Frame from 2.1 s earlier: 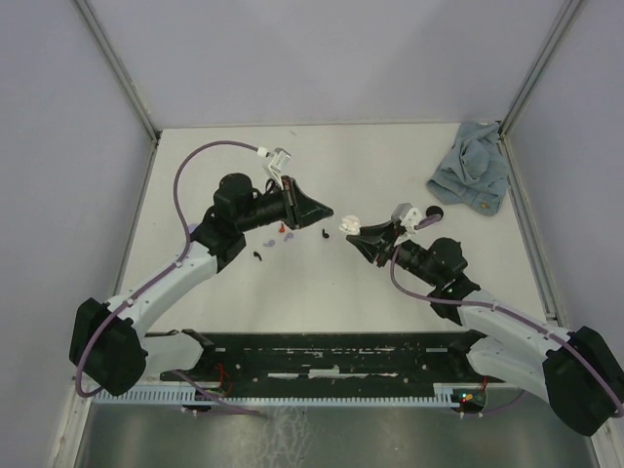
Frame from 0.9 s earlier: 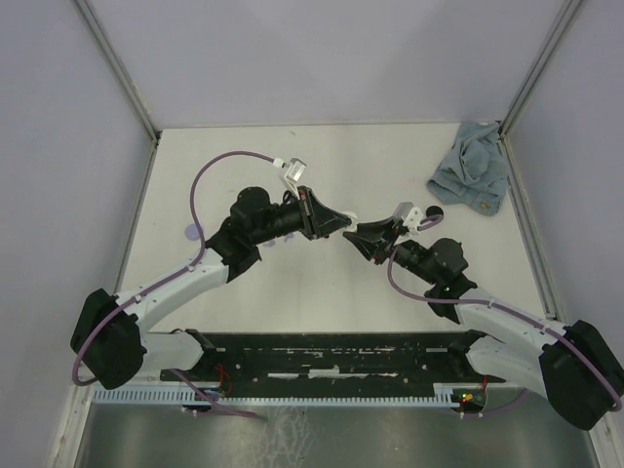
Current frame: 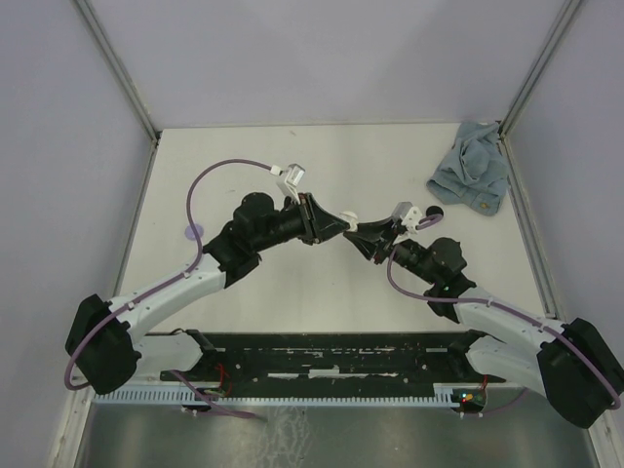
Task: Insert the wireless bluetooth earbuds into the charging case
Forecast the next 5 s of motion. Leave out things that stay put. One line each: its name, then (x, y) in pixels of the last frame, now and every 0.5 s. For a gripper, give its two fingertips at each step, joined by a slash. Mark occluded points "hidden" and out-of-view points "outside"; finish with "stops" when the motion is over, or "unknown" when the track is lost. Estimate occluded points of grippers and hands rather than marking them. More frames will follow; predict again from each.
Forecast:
white charging case: (349, 221) (350, 223) (351, 226) (352, 234) (353, 240) stops
white earbud: hidden hidden (265, 291) (251, 296) (240, 299) (240, 299) (240, 299) (240, 299) (241, 299) (244, 299) hidden
robot's left gripper: (345, 223)/(348, 224) (341, 229)/(347, 229) (311, 235)/(325, 235) (259, 262)/(277, 257) (225, 287)/(244, 277) (228, 300)/(247, 290) (239, 303)/(258, 293) (243, 304)/(260, 295) (236, 298)/(248, 292) (239, 298)/(246, 295) (249, 289)/(252, 287)
robot's right gripper: (345, 232)/(349, 225) (345, 228)/(350, 221) (351, 237)/(356, 231) (351, 247)/(356, 241) stops

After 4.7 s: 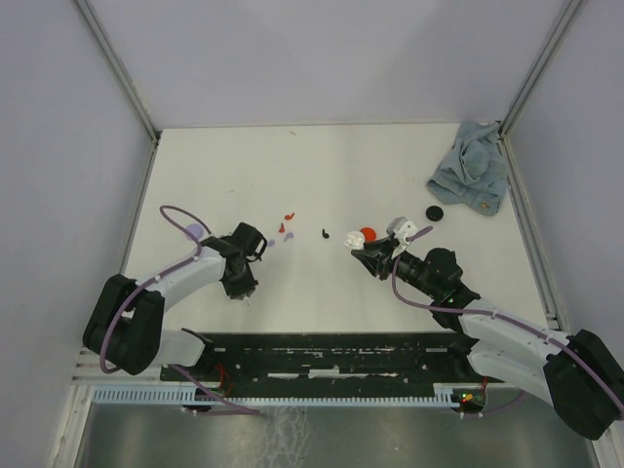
white charging case: (354, 239) (353, 241) (347, 235) (340, 228) (340, 225) stops
robot's left gripper: (242, 296)/(246, 294) (263, 274)/(267, 272) (288, 234)/(291, 233) (319, 223)/(322, 223) (334, 217)/(337, 218) (335, 217)/(339, 218) (337, 219)/(341, 221) (336, 221)/(342, 223) (335, 222)/(343, 226) (335, 230)/(345, 235) (337, 229)/(348, 235)
robot's right gripper: (353, 250)/(357, 245) (353, 252)/(357, 246) (347, 246)/(352, 240) (339, 236)/(344, 230) (337, 234)/(342, 228) stops

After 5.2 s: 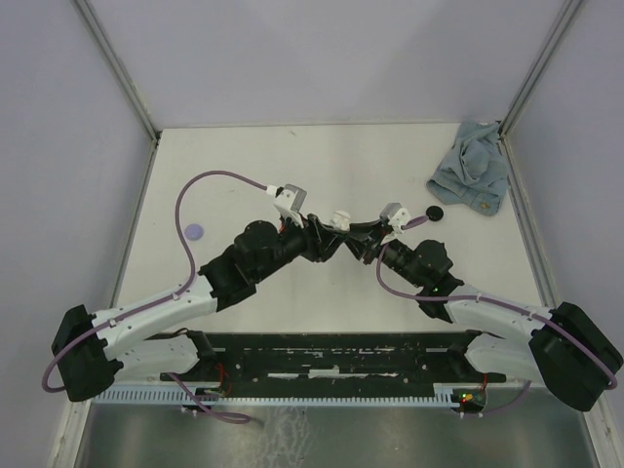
white charging case: (340, 220) (341, 219) (342, 219) (342, 218) (344, 218) (339, 225) (334, 231) (332, 231) (331, 233) (351, 237) hidden
robot's left gripper: (334, 227)/(347, 233) (330, 222)/(345, 228) (333, 222)/(348, 228) (341, 226)/(353, 231) (347, 226)/(360, 232) (316, 202)/(334, 208) (326, 214)/(337, 219) (335, 216)/(342, 220) (337, 217)/(341, 223) (301, 207)/(318, 213) (234, 204)/(266, 206)
robot's right gripper: (338, 230)/(343, 224) (339, 229)/(344, 223) (339, 228)/(345, 222) (339, 227)/(345, 222) (341, 227)/(346, 221) (338, 234)/(342, 228) (333, 237)/(337, 231) (330, 234)/(333, 228) (330, 237)/(333, 231) (351, 242)/(356, 239) (393, 259)/(400, 260)

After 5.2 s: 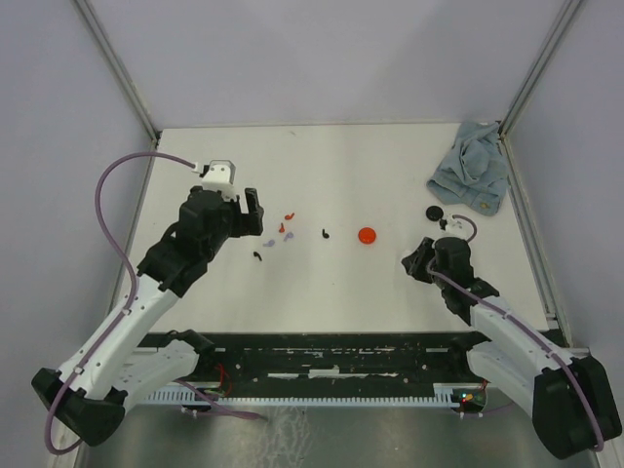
orange charging case: (367, 235) (367, 235) (367, 235) (367, 235) hidden hidden hidden (336, 244) (328, 250) hidden hidden
robot's left gripper: (228, 207)/(260, 209) (221, 212)/(254, 213) (224, 213)/(257, 214) (224, 213)/(256, 214) (222, 213)/(255, 214) (226, 213)/(258, 215) (258, 222)/(285, 227) (290, 236)/(308, 241) (314, 243)/(323, 245) (321, 249)/(327, 250) (322, 248)/(325, 248)
robot's right gripper: (405, 260)/(412, 262) (423, 260)/(428, 264) (420, 260)/(440, 274) (383, 244)/(409, 248) (356, 236)/(381, 233) (357, 234)/(374, 232) (350, 239)/(366, 232) (335, 250)/(342, 232) (328, 258)/(328, 237) (323, 261)/(322, 240) (323, 260)/(322, 233)

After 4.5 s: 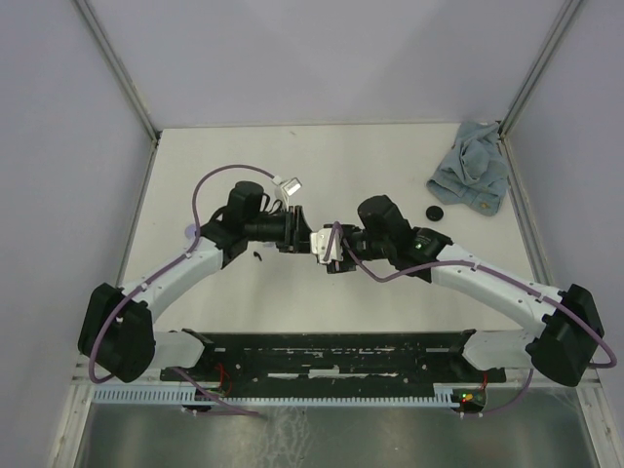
orange charging case: hidden hidden (322, 237) (328, 226) (327, 224) (326, 222) (325, 223) (325, 224) (324, 225) (324, 233) (325, 241)
robot's left gripper: (321, 250)/(327, 250) (321, 247)/(324, 248) (318, 237)/(321, 238) (323, 222)/(326, 225) (324, 222)/(327, 224) (325, 222)/(326, 225) (324, 223)/(326, 226) (323, 224)/(324, 227) (321, 227)/(325, 239) (319, 223)/(327, 238) (322, 228)/(328, 240)
robot's right gripper: (323, 261)/(321, 240) (323, 260)/(323, 233) (328, 250)/(340, 226) (327, 242)/(339, 228) (322, 234)/(329, 223) (324, 232)/(328, 223) (323, 232)/(326, 222) (325, 230)/(326, 221) (327, 224)/(327, 220) (328, 237)/(328, 232) (328, 248)/(329, 243)

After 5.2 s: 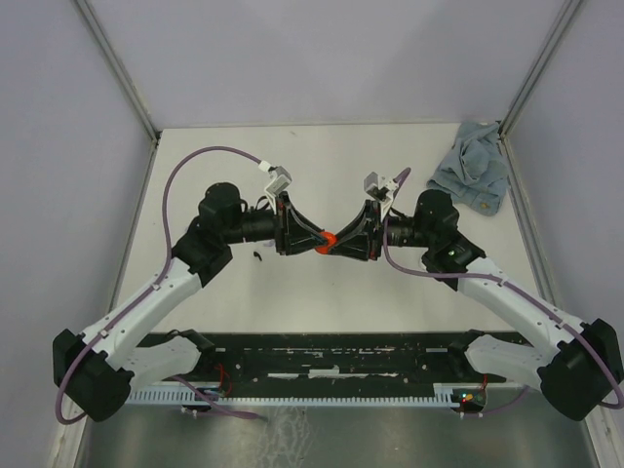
orange charging case: (325, 242) (325, 237) (325, 232) (326, 227) (327, 224) (327, 227) (325, 229) stops
robot's left gripper: (325, 234)/(328, 240) (324, 230)/(326, 234) (323, 220)/(325, 225) (322, 215)/(324, 220) (324, 217)/(326, 221) (324, 220)/(326, 225) (322, 222)/(323, 227) (321, 221)/(323, 226) (321, 220)/(323, 226) (313, 219)/(322, 233) (309, 211)/(320, 224)
robot's right gripper: (328, 248)/(329, 243) (327, 247)/(329, 235) (325, 237)/(328, 225) (324, 231)/(325, 219) (320, 233)/(321, 222) (320, 231)/(321, 225) (320, 236)/(320, 225) (319, 236)/(320, 226) (320, 235)/(320, 228) (319, 238)/(320, 231) (319, 241)/(320, 234)

